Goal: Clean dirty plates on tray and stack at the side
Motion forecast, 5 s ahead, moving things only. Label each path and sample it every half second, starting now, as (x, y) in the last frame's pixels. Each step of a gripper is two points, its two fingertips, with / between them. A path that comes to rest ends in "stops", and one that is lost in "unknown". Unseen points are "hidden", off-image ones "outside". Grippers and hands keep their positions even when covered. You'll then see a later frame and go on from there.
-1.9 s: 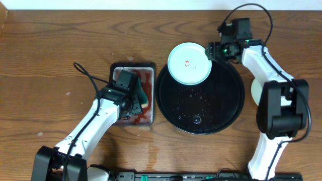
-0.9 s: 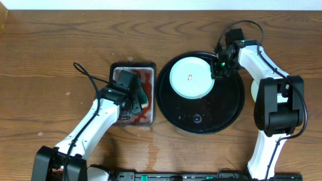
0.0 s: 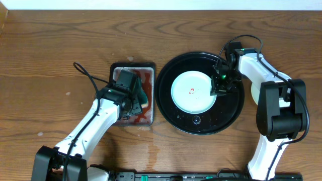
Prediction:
robot's left gripper: (123, 112)/(137, 108) (123, 112)/(137, 108) (123, 112)/(137, 108) (123, 111)/(137, 108) (123, 111)/(137, 108) (123, 111)/(137, 108) (123, 112)/(137, 108) (127, 97)/(141, 93) (129, 91)/(141, 88) (129, 93)/(140, 89) (133, 92)/(134, 92)
robot's right gripper: (212, 94)/(216, 95) (212, 87)/(214, 87) (213, 90)/(213, 90) (211, 92)/(217, 92) (204, 86)/(224, 86) (213, 85)/(216, 85) (213, 89)/(213, 89) stops

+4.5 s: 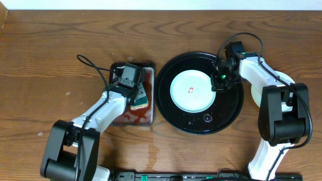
green and yellow sponge: (138, 95) (137, 96) (137, 96) (137, 96) (137, 96) (136, 96) (135, 93) (132, 86) (129, 80) (127, 76) (125, 64)
robot's left gripper: (129, 93)/(140, 89) (133, 92)/(134, 92) (128, 95)/(135, 92) (128, 96)/(136, 93) (130, 97)/(138, 94) (134, 96)/(135, 95) (132, 90)/(133, 90) (131, 84)/(132, 83) (127, 79)/(128, 79) (125, 76)/(126, 76) (123, 61)/(124, 61)

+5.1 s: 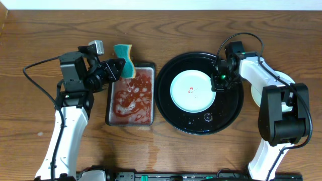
green and yellow sponge: (124, 61) (121, 58) (119, 57) (119, 58) (122, 63) (129, 80) (133, 85) (141, 83) (166, 79) (188, 86) (195, 92)
robot's left gripper: (123, 60)/(123, 60) (119, 57)/(120, 57) (117, 57)/(118, 57) (117, 57)/(118, 57) (122, 61)/(123, 61) (127, 84)/(128, 83) (128, 87)/(129, 87) (134, 80)/(135, 80) (167, 77)/(168, 77) (193, 88)/(194, 88) (193, 92)/(194, 91)

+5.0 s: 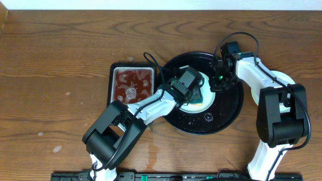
green and yellow sponge: (195, 92) (181, 87) (197, 87) (192, 91) (177, 87) (188, 86) (185, 91) (167, 91) (149, 91) (135, 92) (135, 93)
robot's left gripper: (193, 92)/(194, 91) (177, 88)/(179, 88) (197, 88)/(198, 87) (191, 92)/(192, 92) (175, 88)/(176, 88) (186, 88)/(187, 88) (180, 91)/(181, 91) (167, 86)/(168, 86) (137, 85)/(138, 85) (133, 92)/(135, 91) (128, 93)/(140, 93)

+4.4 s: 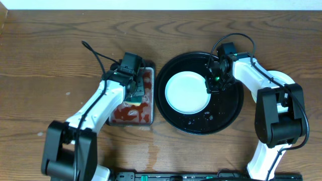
pale green plate: (188, 93) (188, 93) (188, 94) (189, 95) (197, 84) (202, 81) (196, 75) (196, 72) (193, 67) (198, 67) (203, 66)
robot's left gripper: (133, 90)/(134, 90) (129, 93)/(140, 92) (119, 94)/(138, 93) (118, 98)/(137, 97) stops
robot's right gripper: (209, 92)/(209, 92) (209, 92)/(209, 92) (209, 92)/(209, 92) (211, 93)/(211, 93) (220, 79)/(220, 79) (224, 76)/(224, 76) (214, 73)/(214, 73) (214, 71)/(214, 71) (209, 63)/(209, 63) (210, 52)/(210, 52) (210, 52)/(210, 52)

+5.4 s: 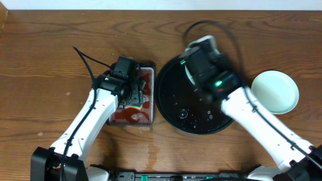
pale green plate: (206, 65) (237, 74) (262, 85) (272, 90) (272, 85) (272, 84) (273, 84) (274, 86) (274, 87) stops
robot's left gripper: (117, 98)/(137, 97) (117, 99)/(137, 97) (117, 99)/(137, 97) (117, 99)/(137, 97) (117, 99)/(137, 97) (117, 98)/(137, 97) (117, 99)/(137, 97) (118, 98)/(138, 97) (105, 99)/(126, 96) (100, 112)/(121, 109) (94, 114)/(116, 111)
robot's right gripper: (225, 58)/(225, 58) (265, 78)/(265, 78) (280, 103)/(280, 103) (282, 103)/(285, 113) (267, 89)/(273, 106) (247, 90)/(254, 102) (224, 90)/(237, 95) (212, 80)/(221, 78) (208, 81)/(234, 78) (224, 90)/(251, 91) (228, 103)/(255, 104)

